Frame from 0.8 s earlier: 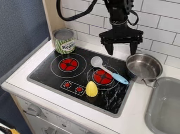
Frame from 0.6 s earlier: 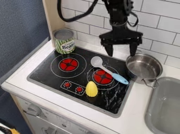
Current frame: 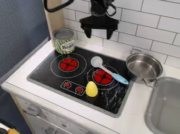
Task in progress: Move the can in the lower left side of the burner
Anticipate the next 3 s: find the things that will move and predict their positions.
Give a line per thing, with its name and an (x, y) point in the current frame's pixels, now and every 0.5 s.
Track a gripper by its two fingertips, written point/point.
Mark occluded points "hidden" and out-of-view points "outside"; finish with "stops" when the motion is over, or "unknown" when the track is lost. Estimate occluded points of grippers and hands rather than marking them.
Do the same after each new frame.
green beans can: (64, 41) (64, 41) (63, 43) (60, 48) (57, 53) (54, 58) (49, 66)
black robot gripper: (89, 38)/(108, 39) (81, 36)/(99, 38) (74, 36)/(91, 39) (67, 39)/(84, 42) (60, 42)/(78, 45) (53, 46)/(71, 49) (43, 55)/(62, 60)

